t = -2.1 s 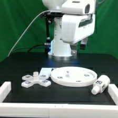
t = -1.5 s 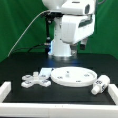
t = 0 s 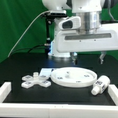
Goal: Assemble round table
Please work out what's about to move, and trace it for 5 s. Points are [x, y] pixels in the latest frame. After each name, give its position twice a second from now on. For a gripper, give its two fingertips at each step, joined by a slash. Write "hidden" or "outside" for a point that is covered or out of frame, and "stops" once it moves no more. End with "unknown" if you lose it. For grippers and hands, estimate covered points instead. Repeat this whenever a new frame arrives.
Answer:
white cylindrical table leg: [101, 84] [101, 84] [101, 84] [101, 84] [101, 84] [100, 83] [98, 79] [102, 66] [105, 65] [109, 73] [109, 74]
gripper: [78, 64]/[98, 63] [83, 70]/[101, 73] [86, 75]/[103, 78] [90, 82]/[108, 86] [87, 85]/[104, 89] [88, 86]/[102, 89] [92, 80]/[98, 81] [99, 65]/[105, 65] [103, 69]/[109, 70] [105, 78]/[110, 79] [106, 79]/[111, 80]

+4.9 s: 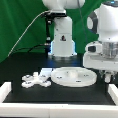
white round tabletop: [74, 77] [74, 77] [74, 77] [74, 77] [74, 77] [74, 77] [74, 77] [72, 77] [72, 76] [76, 69] [78, 68]
gripper: [106, 79]/[111, 80] [101, 76]/[115, 78] [87, 58]/[105, 58] [85, 58]/[103, 58] [69, 66]/[86, 65] [67, 68]/[83, 68] [64, 76]/[79, 76] [66, 76]/[78, 76] [67, 76]/[77, 76] [72, 67]/[82, 67] [73, 68]/[83, 67]

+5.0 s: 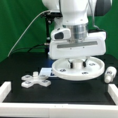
white round tabletop: [78, 68] [78, 81] [77, 83] [81, 94] [82, 95] stops
gripper: [73, 68]/[83, 67] [73, 79]/[84, 77] [72, 83]/[83, 81] [76, 96]/[88, 95] [77, 96]/[88, 95] [80, 98]/[90, 97] [76, 98]/[93, 96] [81, 79]/[101, 77] [84, 77]/[104, 76] [89, 74]/[106, 71] [96, 71]/[113, 70]

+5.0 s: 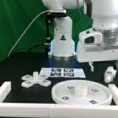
white cylindrical table leg: [110, 74] [110, 74] [110, 74] [110, 74] [106, 72] [97, 69] [92, 69] [87, 69] [81, 69] [78, 70] [79, 73]
gripper: [96, 71]/[113, 70] [94, 71]/[112, 71] [96, 73]/[113, 75] [102, 77]/[117, 78] [103, 75]/[110, 75] [96, 72]/[103, 70] [95, 73]/[98, 70] [94, 74]/[94, 70] [84, 70]/[80, 67] [84, 70]/[78, 69] [83, 72]/[76, 71]

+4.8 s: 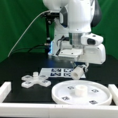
white cylindrical table leg: [79, 72] [79, 74] stops
gripper: [84, 72]/[77, 71] [84, 74]/[77, 74] [85, 75]/[78, 74] [87, 73]/[73, 72] [87, 66]/[76, 63] [90, 66]/[85, 63] [86, 66]/[89, 63] [81, 67]/[94, 64] [79, 67]/[95, 64] [76, 68]/[93, 66] [70, 68]/[86, 67]

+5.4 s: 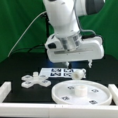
white cylindrical table leg: [79, 74] [79, 74] [79, 74] [79, 74] [79, 74] [80, 68] [81, 61] [81, 58] [83, 57] [84, 56] [84, 61]
gripper: [71, 68]/[87, 67] [67, 69]/[82, 69] [68, 72]/[83, 72] [71, 74]/[86, 74] [74, 74]/[83, 74] [75, 72]/[84, 72] [76, 63]/[86, 61] [73, 58]/[84, 55] [77, 58]/[89, 56] [77, 52]/[90, 51] [77, 56]/[90, 56]

